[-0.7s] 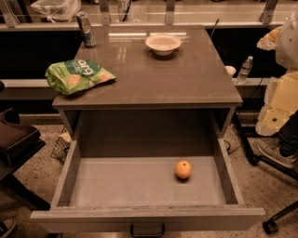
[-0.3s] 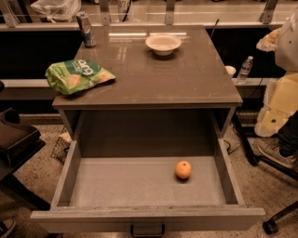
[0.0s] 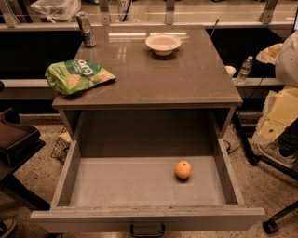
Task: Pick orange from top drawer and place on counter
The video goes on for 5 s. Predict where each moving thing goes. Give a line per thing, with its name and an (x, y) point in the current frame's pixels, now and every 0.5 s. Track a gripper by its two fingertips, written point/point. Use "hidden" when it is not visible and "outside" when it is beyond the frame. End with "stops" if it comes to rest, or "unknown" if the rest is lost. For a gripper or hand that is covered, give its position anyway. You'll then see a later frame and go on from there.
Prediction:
orange: (183, 170) (183, 170) (183, 170) (183, 170) (183, 170) (183, 170) (183, 170) (183, 169) (183, 165) (185, 138) (188, 108)
robot gripper: (257, 58)/(257, 142) (257, 74)/(251, 154) (248, 81)/(239, 156) (233, 98)/(223, 168) (211, 119)/(205, 182) (191, 138)/(188, 191) (183, 148)/(181, 191) (178, 159)/(176, 181) (177, 156)/(176, 176) (179, 130)/(179, 150) (182, 100)/(181, 121)

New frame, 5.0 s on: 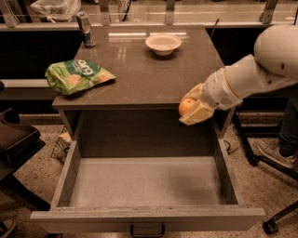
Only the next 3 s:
orange: (188, 108) (185, 85) (193, 75) (200, 78) stops
robot gripper: (182, 100)/(181, 121) (181, 78)/(178, 97) (190, 68)/(184, 85) (199, 72)/(191, 87) (202, 73)/(193, 87) (201, 72)/(193, 87) (201, 70)/(192, 87)

